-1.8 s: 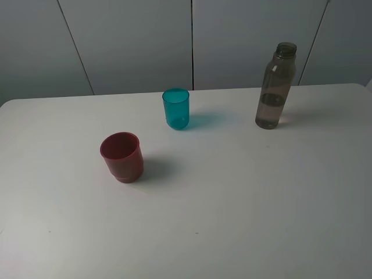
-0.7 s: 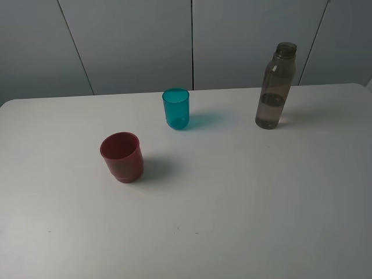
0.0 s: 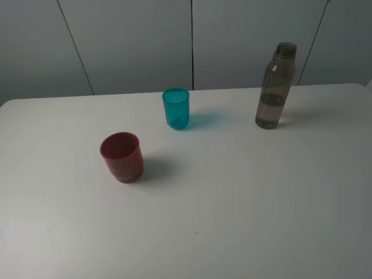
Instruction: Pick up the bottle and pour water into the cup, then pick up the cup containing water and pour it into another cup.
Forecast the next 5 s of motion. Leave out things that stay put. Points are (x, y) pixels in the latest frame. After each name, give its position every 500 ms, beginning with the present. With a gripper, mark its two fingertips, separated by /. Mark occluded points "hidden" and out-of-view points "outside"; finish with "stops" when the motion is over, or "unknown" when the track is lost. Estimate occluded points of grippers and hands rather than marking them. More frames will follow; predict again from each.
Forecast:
black robot gripper: outside outside outside outside (284, 91)/(298, 81) (273, 101)/(293, 94) (263, 110)/(287, 107) (258, 108)/(284, 106) (254, 101)/(282, 100) (252, 94)/(281, 93) (251, 93)/(281, 91)

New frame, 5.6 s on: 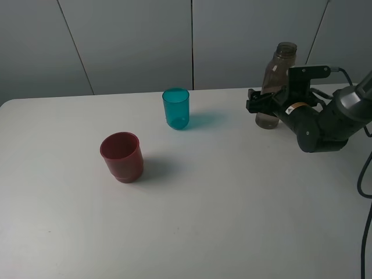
smoky transparent bottle: (276, 87) (276, 87) (274, 85) (255, 69) (223, 44) (215, 57) (215, 66) (216, 72) (214, 70) (217, 69) (219, 66)
black robot gripper: (249, 93)/(281, 91) (254, 93)/(282, 91) (255, 91)/(281, 90) (236, 77)/(263, 75) (206, 55)/(233, 48) (202, 72)/(227, 58) (206, 80)/(226, 59) (206, 87)/(223, 62) (204, 87)/(219, 58) (211, 87)/(221, 56) (216, 85)/(222, 52)

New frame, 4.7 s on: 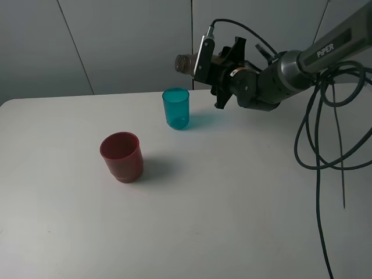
smoky transparent bottle: (218, 68) (220, 65) (220, 65) (220, 63) (221, 62) (221, 61) (221, 60) (222, 58) (222, 56) (218, 50) (215, 48)
black robot gripper: (214, 87)/(222, 55) (218, 84)/(222, 51) (221, 84)/(221, 49) (221, 83)/(220, 48) (223, 81)/(219, 47) (224, 80)/(218, 46) (225, 79)/(218, 45) (225, 77)/(217, 44) (226, 75)/(216, 42) (223, 70)/(212, 37) (220, 67)/(210, 34)

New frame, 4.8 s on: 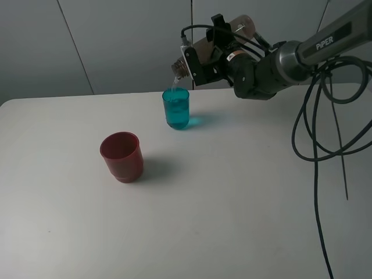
smoky transparent bottle: (215, 47) (215, 49) (215, 50) (215, 54) (231, 55) (253, 58) (272, 67) (275, 79) (275, 80) stops
black robot gripper: (221, 66)/(209, 34) (219, 68)/(212, 35) (217, 69)/(215, 36) (210, 71)/(221, 39) (219, 69)/(241, 53) (235, 68)/(263, 63) (252, 75)/(280, 74) (256, 87)/(283, 85) (257, 94)/(284, 91) (257, 101)/(285, 97) (249, 108)/(278, 102)

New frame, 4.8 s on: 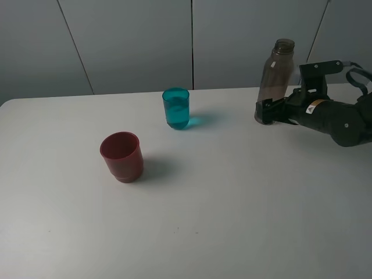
black robot gripper: (257, 105)/(286, 101) (237, 112)/(266, 104) (217, 120)/(247, 107) (197, 128)/(227, 110) (186, 123)/(214, 107) (176, 119)/(203, 105) (170, 120)/(197, 105) (165, 121)/(192, 106) (161, 118)/(189, 104) stops

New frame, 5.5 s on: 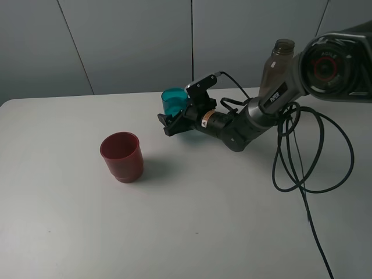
teal transparent cup: (176, 109) (176, 109) (176, 109) (173, 104) (171, 100) (159, 98) (144, 96) (132, 97) (127, 103) (123, 106) (122, 108)
black robot gripper: (159, 116)/(188, 103) (158, 115)/(187, 102) (157, 115)/(187, 102) (156, 111)/(184, 98) (154, 108)/(182, 94) (143, 109)/(170, 90) (128, 111)/(155, 87) (119, 114)/(142, 85) (118, 118)/(133, 86) (121, 122)/(120, 87) (125, 124)/(114, 87)

